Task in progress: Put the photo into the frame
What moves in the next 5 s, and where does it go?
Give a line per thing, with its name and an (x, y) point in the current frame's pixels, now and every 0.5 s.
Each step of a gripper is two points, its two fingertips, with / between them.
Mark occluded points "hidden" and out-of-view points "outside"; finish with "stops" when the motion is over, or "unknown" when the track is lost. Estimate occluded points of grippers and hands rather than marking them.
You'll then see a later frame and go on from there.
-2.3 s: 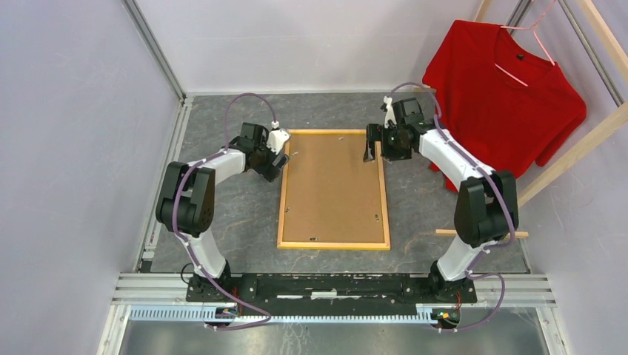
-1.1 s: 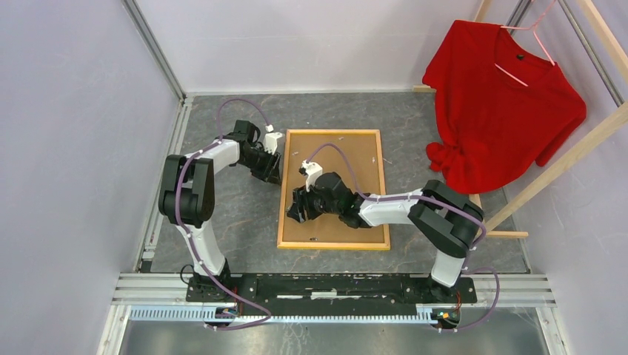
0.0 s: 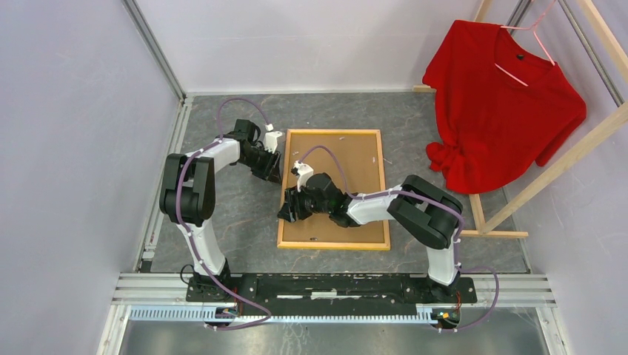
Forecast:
robot's left gripper: (276, 180)/(282, 183) (276, 180)/(282, 183) (276, 180)/(281, 183) (276, 180)/(281, 183) (276, 180)/(281, 183) (276, 180)/(281, 182) (274, 177)/(280, 180) (276, 164)/(282, 165) (280, 168)/(285, 168) stops
robot's right gripper: (278, 215)/(288, 209) (277, 214)/(287, 208) (278, 214)/(288, 208) (281, 216)/(291, 211) (279, 214)/(288, 209) (279, 212)/(287, 207) (278, 207)/(290, 201) (291, 152)/(304, 148) (289, 157)/(300, 155) (287, 153)/(298, 152) (285, 151)/(295, 150)

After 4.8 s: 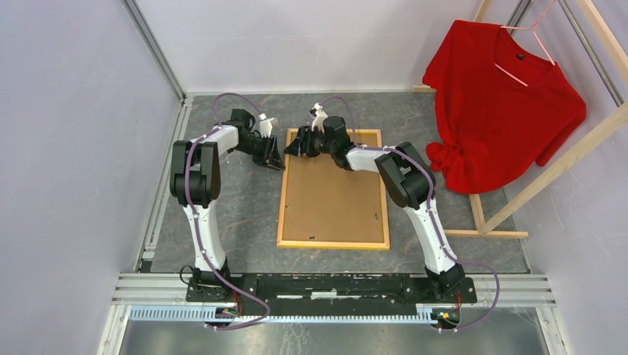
wooden picture frame with brown backing: (334, 188) (334, 188) (334, 188) (334, 188) (334, 188) (333, 189) (332, 189) (332, 189) (331, 188) (328, 185) (323, 180)
robot's left gripper: (281, 168)/(285, 168) (281, 168)/(285, 168) (281, 168)/(285, 168) (281, 168)/(285, 169) (281, 168)/(285, 169) (281, 168)/(285, 169) (281, 169)/(285, 169) (273, 172)/(279, 173) (270, 196)/(276, 201) (281, 208)/(286, 216) (298, 226)/(303, 244)
robot's right gripper: (286, 151)/(296, 150) (285, 151)/(294, 150) (284, 152)/(291, 150) (286, 151)/(293, 149) (289, 148)/(296, 146) (288, 152)/(294, 150) (283, 155)/(289, 153) (298, 149)/(311, 145) (364, 158)/(384, 163) (340, 139)/(359, 143) (316, 130)/(334, 132)

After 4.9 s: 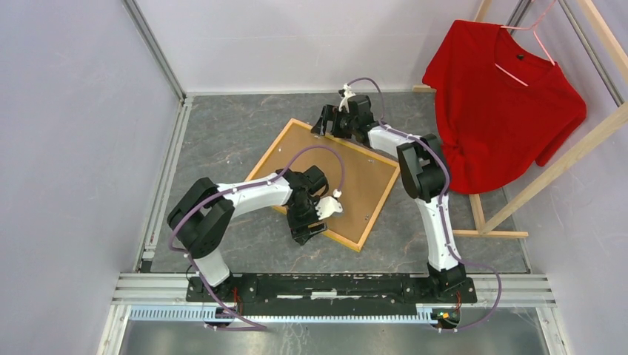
wooden picture frame with brown backing: (323, 180) (323, 180) (323, 180) (329, 184) (334, 195) stops
robot's left gripper: (298, 226)/(303, 243) (270, 170)/(279, 184) (237, 155)/(245, 158) (254, 177)/(259, 181) (250, 197)/(257, 204) (263, 186)/(267, 186) stops
robot's right gripper: (314, 130)/(332, 132) (365, 135)/(386, 139) (375, 192)/(395, 198) (373, 183)/(392, 190) (381, 175)/(403, 181) (309, 167)/(325, 164) (275, 176)/(287, 172) (269, 180)/(280, 177) (266, 184)/(277, 180) stops

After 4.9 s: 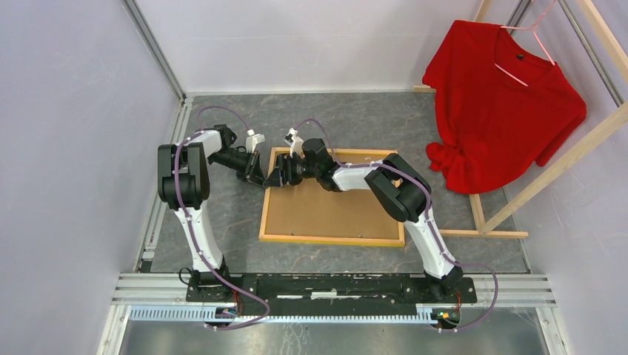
wooden picture frame with brown backing: (334, 195) (334, 195) (334, 195) (334, 195) (334, 195) (334, 195) (334, 195) (334, 195) (334, 196) (334, 194) (323, 185)
robot's left gripper: (267, 186)/(268, 186) (267, 186)/(268, 186) (267, 186)/(268, 187) (267, 187)/(268, 187) (266, 188)/(267, 188) (266, 188)/(267, 188) (266, 188)/(267, 189) (259, 190)/(262, 191) (259, 207)/(262, 208) (265, 216)/(268, 219) (278, 242)/(283, 253)
robot's right gripper: (265, 185)/(276, 182) (264, 183)/(275, 181) (264, 182)/(275, 181) (262, 178)/(274, 178) (268, 176)/(281, 175) (262, 185)/(275, 184) (259, 181)/(273, 180) (299, 160)/(314, 161) (380, 158)/(402, 165) (369, 152)/(389, 159) (320, 123)/(339, 124)

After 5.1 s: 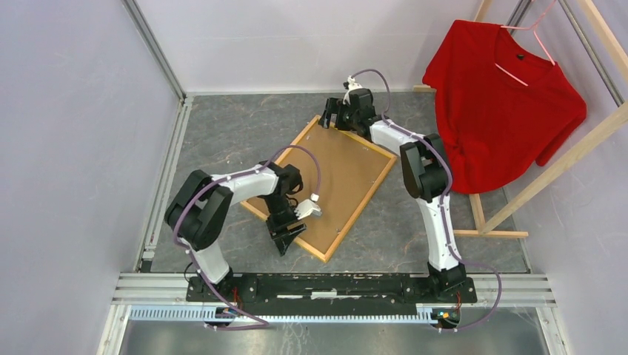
robot's left gripper: (279, 242)/(283, 254) (260, 189)/(266, 204) (244, 170)/(247, 172) (257, 199)/(258, 199) (263, 216)/(266, 219) (268, 206)/(271, 208) (271, 210)/(272, 210) stops
robot's right gripper: (320, 122)/(340, 124) (360, 139)/(383, 141) (361, 193)/(381, 197) (356, 182)/(374, 188) (360, 175)/(380, 181) (343, 176)/(361, 178) (295, 205)/(310, 202) (278, 214)/(291, 210) (277, 215)/(290, 211) (273, 216)/(286, 212) (270, 217)/(283, 213)

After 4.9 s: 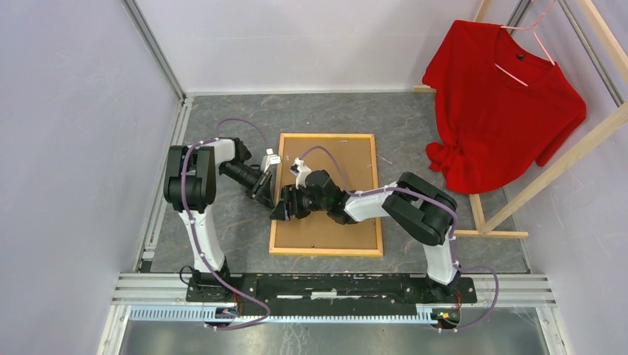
robot's left gripper: (274, 209)/(275, 209) (274, 209)/(275, 209) (274, 209)/(275, 209) (274, 208)/(276, 209) (276, 203)/(278, 204) (274, 174)/(278, 173) (280, 174)/(282, 173) stops
robot's right gripper: (271, 217)/(283, 213) (268, 216)/(281, 212) (269, 215)/(282, 211) (331, 168)/(350, 169) (313, 163)/(330, 165) (288, 155)/(302, 156) (280, 160)/(293, 160) (279, 162)/(291, 162) (278, 160)/(289, 161) (280, 160)/(291, 161) (322, 145)/(338, 147)

